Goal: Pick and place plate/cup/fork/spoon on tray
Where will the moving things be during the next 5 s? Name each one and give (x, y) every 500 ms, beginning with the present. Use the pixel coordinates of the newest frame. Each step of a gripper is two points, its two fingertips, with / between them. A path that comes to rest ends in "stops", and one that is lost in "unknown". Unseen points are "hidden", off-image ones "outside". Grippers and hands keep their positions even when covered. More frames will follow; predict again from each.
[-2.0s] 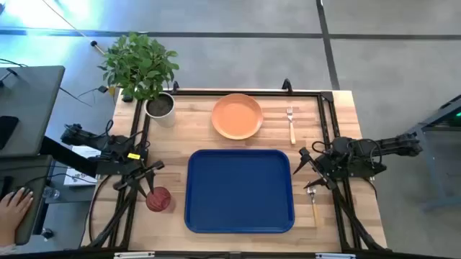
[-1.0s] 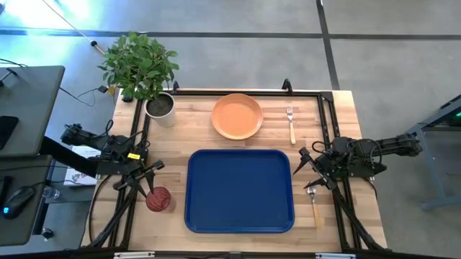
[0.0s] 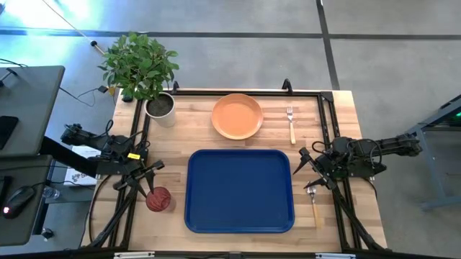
robot's left gripper: (152, 195)/(146, 198) (152, 195)/(147, 198) (157, 187)/(152, 191) (159, 184)/(154, 187) (160, 181)/(155, 184) (169, 163)/(165, 166) (166, 149)/(162, 152) (159, 139)/(155, 145) (169, 140)/(167, 147) (164, 146)/(163, 153) (162, 164)/(161, 171)

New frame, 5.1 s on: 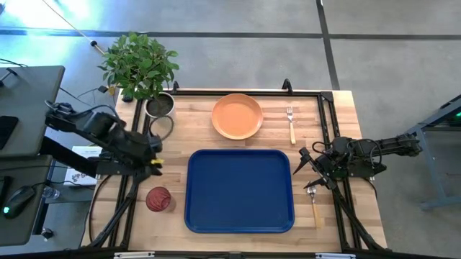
red translucent cup: (160, 200) (160, 200) (160, 200) (160, 200) (160, 200) (160, 200) (160, 198) (162, 196) (168, 188) (183, 175) (195, 160)
robot's left gripper: (161, 168)/(161, 174) (157, 183)/(158, 188) (154, 186)/(154, 191) (153, 184)/(154, 191) (157, 184)/(158, 192) (156, 182)/(158, 190) (156, 184)/(157, 185) (157, 185)/(157, 185) (157, 178)/(157, 178) (173, 164)/(173, 164) (185, 150)/(185, 150)

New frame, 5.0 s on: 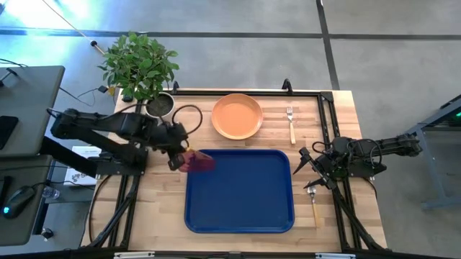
red translucent cup: (195, 160) (201, 150) (199, 155) (198, 159) stops
robot's left gripper: (185, 150)/(185, 150) (192, 139)/(192, 139) (194, 144)/(194, 144) (194, 148)/(194, 148) (193, 150)/(193, 151) (193, 151)/(193, 151) (193, 150)/(193, 152) (193, 150)/(194, 152) (193, 150)/(194, 153) (195, 147)/(197, 150) (204, 135)/(206, 139)
robot's right gripper: (303, 188)/(293, 175) (303, 188)/(293, 175) (303, 188)/(293, 175) (297, 182)/(290, 168) (295, 179)/(288, 164) (295, 179)/(288, 164) (295, 179)/(288, 164) (295, 179)/(288, 164) (295, 179)/(288, 164) (295, 179)/(288, 164) (298, 176)/(290, 161)

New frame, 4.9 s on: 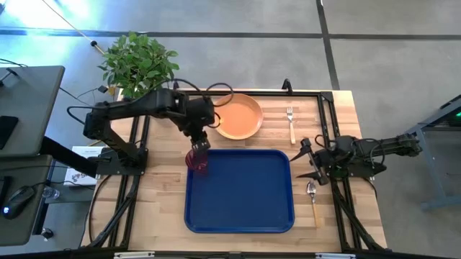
robot's left gripper: (203, 137)/(205, 141) (198, 128)/(199, 132) (186, 115)/(188, 119) (178, 112)/(180, 116) (171, 111)/(173, 115) (165, 109)/(167, 113) (159, 112)/(161, 117) (155, 117)/(156, 122) (160, 127)/(161, 131) (164, 130)/(165, 134) (165, 129)/(165, 133)
robot's right gripper: (296, 177)/(289, 162) (310, 167)/(301, 151) (327, 139)/(320, 124) (326, 118)/(318, 110) (324, 115)/(317, 109) (313, 113)/(310, 106) (298, 111)/(300, 102) (272, 118)/(278, 109) (251, 127)/(258, 117) (239, 134)/(245, 122) (231, 136)/(234, 123)

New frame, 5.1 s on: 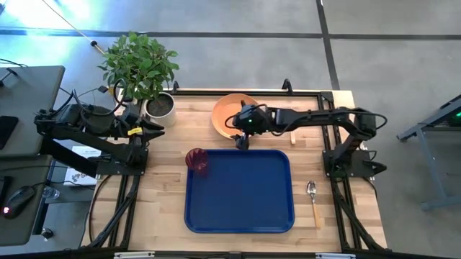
orange plate: (237, 117) (237, 117) (237, 117) (237, 117) (242, 116) (246, 116) (248, 119) (250, 124) (249, 125) (245, 140) (246, 162)
robot's right gripper: (230, 137)/(233, 125) (232, 145)/(235, 133) (234, 148)/(237, 136) (235, 143)/(238, 136) (237, 141)/(238, 139) (238, 140)/(238, 140) (239, 140)/(239, 140) (240, 145)/(240, 145) (238, 147)/(238, 147) (238, 165)/(238, 165) (244, 189)/(244, 189)

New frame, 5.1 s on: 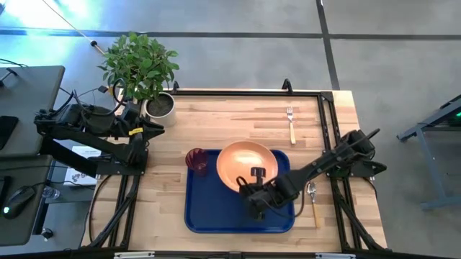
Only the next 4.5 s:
orange plate: (247, 167) (246, 179) (239, 191) (237, 189) (238, 189) (238, 192) stops
robot's right gripper: (245, 193)/(245, 193) (250, 207)/(250, 207) (249, 218)/(249, 218) (245, 217)/(245, 217) (245, 217)/(245, 217) (244, 222)/(244, 222) (242, 223)/(242, 223) (244, 225)/(243, 222) (242, 221)/(241, 219) (242, 210)/(242, 208)

